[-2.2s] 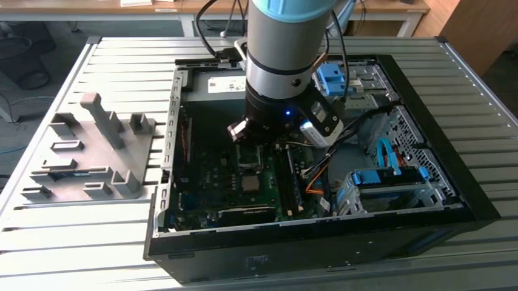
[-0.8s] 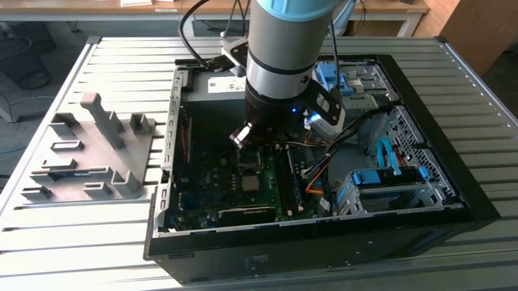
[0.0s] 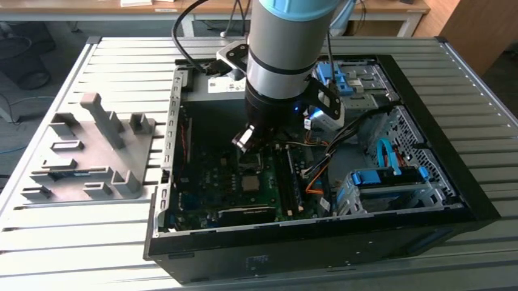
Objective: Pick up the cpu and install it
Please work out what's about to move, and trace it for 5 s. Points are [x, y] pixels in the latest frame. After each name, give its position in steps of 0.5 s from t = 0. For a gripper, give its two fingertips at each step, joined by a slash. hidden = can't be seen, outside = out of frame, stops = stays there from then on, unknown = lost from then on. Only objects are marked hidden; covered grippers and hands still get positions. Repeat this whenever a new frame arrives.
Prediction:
gripper: [264, 152]/[264, 152] [266, 152]/[266, 152] [270, 151]/[270, 151] [271, 152]/[271, 152] [271, 153]/[271, 153] [270, 150]/[270, 150] [270, 148]/[270, 148] [271, 147]/[271, 147] [271, 144]/[271, 144] stops

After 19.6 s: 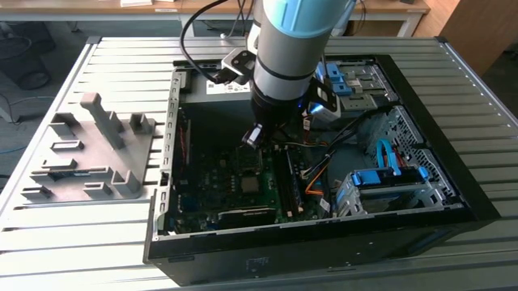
metal CPU socket load plate: [248, 160] [248, 160] [248, 160] [248, 160] [248, 161] [248, 162] [248, 163] [248, 164] [248, 167] [250, 184] [250, 185]
gripper: [266, 144]/[266, 144] [266, 145]/[266, 145] [266, 146]/[266, 146] [266, 147]/[266, 147] [266, 148]/[266, 148] [266, 149]/[266, 149] [267, 151]/[267, 151] [267, 153]/[267, 153] [267, 156]/[267, 156] stops

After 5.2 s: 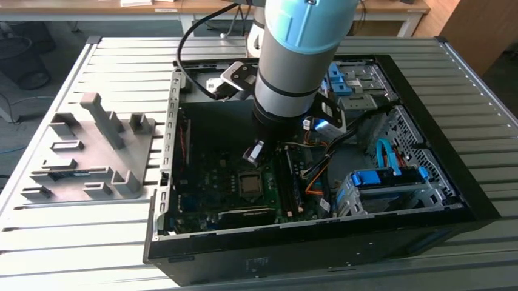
gripper: [267, 160]/[267, 160] [268, 160]/[268, 160] [269, 161]/[269, 161] [271, 161]/[271, 161] [272, 158]/[272, 158] [273, 157]/[273, 157] [275, 157]/[275, 157] stops

